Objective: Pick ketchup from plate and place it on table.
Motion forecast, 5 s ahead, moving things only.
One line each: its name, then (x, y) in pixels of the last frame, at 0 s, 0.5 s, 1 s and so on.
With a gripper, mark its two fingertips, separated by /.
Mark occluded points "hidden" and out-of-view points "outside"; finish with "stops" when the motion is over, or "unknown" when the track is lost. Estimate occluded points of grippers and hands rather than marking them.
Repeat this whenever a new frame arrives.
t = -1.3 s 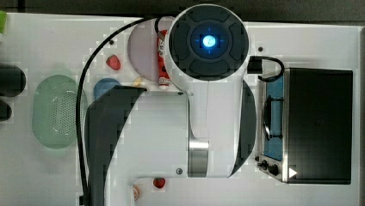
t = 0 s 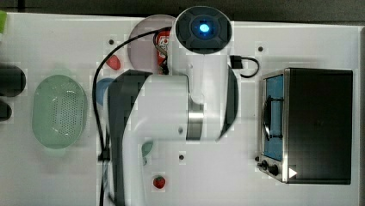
red ketchup bottle: (166, 57) hidden hidden hidden hidden hidden hidden hidden hidden (221, 60) hidden
gripper: (199, 99)/(173, 78) (188, 87)/(160, 77) (184, 74)/(158, 69) (185, 70)/(161, 67) (180, 62)/(157, 60) (177, 64)/(158, 62) (175, 61)/(159, 60) (178, 60)/(161, 58) (183, 42)/(161, 36) (220, 68)/(197, 58) (212, 111)/(195, 101)

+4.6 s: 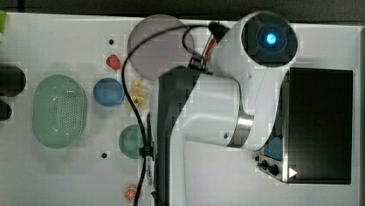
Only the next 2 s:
red ketchup bottle: (221, 60) hidden (198, 110) hidden hidden
gripper: (222, 84)/(201, 74) (208, 116)/(191, 106) (204, 126)/(188, 118) (201, 133)/(182, 124) (207, 128)/(184, 113)

